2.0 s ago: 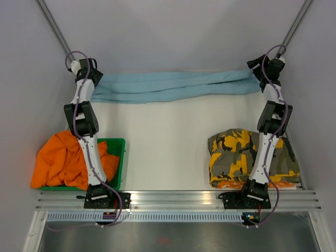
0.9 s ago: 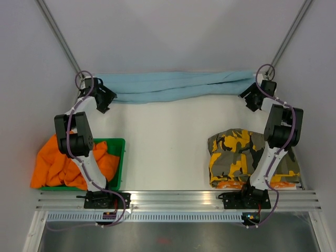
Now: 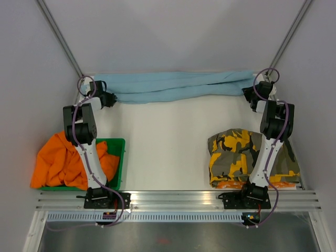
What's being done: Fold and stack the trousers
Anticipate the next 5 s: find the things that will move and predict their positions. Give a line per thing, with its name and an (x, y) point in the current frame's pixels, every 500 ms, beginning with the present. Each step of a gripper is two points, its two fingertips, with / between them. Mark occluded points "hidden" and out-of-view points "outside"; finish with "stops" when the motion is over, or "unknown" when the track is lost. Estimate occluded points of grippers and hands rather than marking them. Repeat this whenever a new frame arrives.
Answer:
light blue trousers: (171, 87) (171, 93) (173, 113) (173, 115) (174, 115) (174, 115) (175, 114) stops
robot's left gripper: (116, 100)/(117, 98) (115, 105)/(115, 105) (112, 124)/(112, 124) (100, 122)/(110, 110) (95, 121)/(105, 108) (90, 124)/(99, 111) (88, 123)/(97, 110) (81, 123)/(90, 110) (85, 125)/(90, 116) (90, 125)/(91, 123) (85, 113)/(85, 113)
robot's right gripper: (243, 90)/(244, 91) (245, 98)/(245, 98) (253, 120)/(253, 120) (259, 99)/(264, 104) (252, 100)/(259, 109) (247, 100)/(252, 109) (240, 78)/(244, 85) (241, 92)/(243, 95) (242, 94)/(244, 97) (243, 92)/(245, 94) (243, 91)/(245, 93)

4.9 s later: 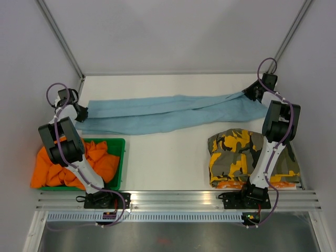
robot's left gripper: (86, 117)/(86, 117) (85, 97)/(85, 97) (87, 91)/(91, 84) (80, 90)/(89, 80) (84, 107)/(93, 96) (88, 111)/(97, 100) (85, 103)/(94, 93) (85, 103)/(94, 94) (82, 105)/(92, 96) stops
robot's right gripper: (243, 91)/(245, 93) (242, 86)/(243, 88) (240, 74)/(247, 81) (250, 96)/(259, 103) (254, 111)/(260, 115) (256, 97)/(262, 101) (245, 60)/(255, 66) (242, 75)/(249, 83) (245, 77)/(249, 82) (247, 81)/(247, 81) (243, 80)/(243, 80)

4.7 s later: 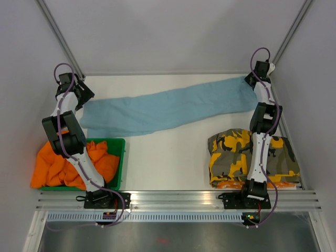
robot's left gripper: (83, 106)/(92, 97) (83, 106)/(93, 97) (83, 106)/(93, 97) (83, 106)/(93, 97) (83, 111)/(92, 101) (81, 113)/(89, 102) (81, 113)/(89, 101) (80, 113)/(88, 101) (77, 113)/(83, 101) (83, 106)/(91, 97) (84, 107)/(93, 100)
robot's right gripper: (247, 81)/(247, 81) (242, 79)/(242, 79) (251, 69)/(251, 69) (258, 96)/(258, 96) (264, 114)/(264, 114) (256, 96)/(263, 106) (247, 87)/(252, 99) (249, 90)/(251, 96) (250, 92)/(250, 92) stops

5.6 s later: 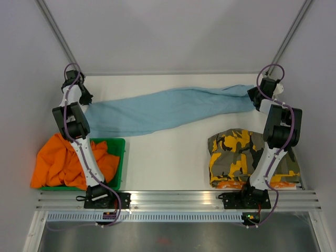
light blue trousers: (170, 109) (166, 107) (168, 111) (170, 113) (168, 114) (166, 114) (166, 115) (167, 116) (167, 115) stops
robot's left gripper: (90, 104)/(90, 104) (78, 90)/(78, 90) (73, 102)/(73, 102) (68, 110)/(68, 110) (64, 102)/(64, 102) (61, 95)/(61, 95) (61, 101)/(61, 101) (72, 104)/(72, 104) (75, 100)/(75, 100) (73, 97)/(73, 97) (64, 91)/(64, 91)
robot's right gripper: (249, 91)/(249, 91) (258, 86)/(258, 86) (267, 105)/(267, 105) (267, 121)/(267, 121) (274, 103)/(274, 103) (281, 97)/(281, 97) (273, 114)/(273, 114) (264, 112)/(264, 112) (259, 97)/(259, 97) (271, 83)/(271, 83) (274, 104)/(274, 104)

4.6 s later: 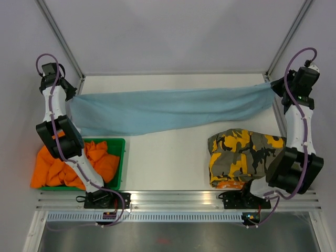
robot's left gripper: (73, 96)/(73, 96) (64, 91)/(64, 91) (74, 102)/(74, 102) (78, 109)/(78, 109) (80, 108)/(80, 108) (81, 104)/(81, 104) (81, 103)/(81, 103) (78, 99)/(78, 99) (67, 102)/(79, 93) (79, 116)/(83, 113) (99, 120)/(99, 120)
robot's right gripper: (274, 84)/(274, 84) (275, 104)/(275, 104) (264, 103)/(264, 103) (257, 105)/(257, 105) (257, 102)/(257, 102) (260, 99)/(260, 99) (258, 95)/(258, 95) (258, 84)/(266, 91) (242, 70)/(253, 74) (238, 102)/(242, 104) (238, 107)/(238, 107)

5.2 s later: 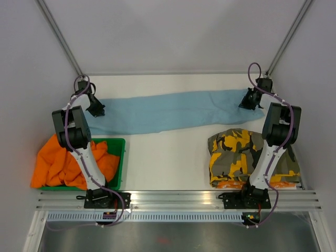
light blue trousers: (171, 112) (177, 110) stops
robot's left gripper: (104, 115)/(104, 115) (123, 105)/(123, 105) (102, 100)/(105, 97) (86, 122)/(90, 118) (85, 124)/(88, 120) (85, 120)/(89, 114) (87, 117)/(90, 111) (86, 110)/(89, 104) (91, 107)/(94, 102) (95, 103)/(97, 99) (97, 101)/(97, 101)
robot's right gripper: (240, 107)/(240, 107) (251, 107)/(251, 107) (254, 107)/(254, 107) (244, 108)/(244, 108) (243, 108)/(243, 108) (242, 109)/(242, 109) (240, 110)/(240, 110) (238, 111)/(238, 111) (236, 112)/(236, 112) stops

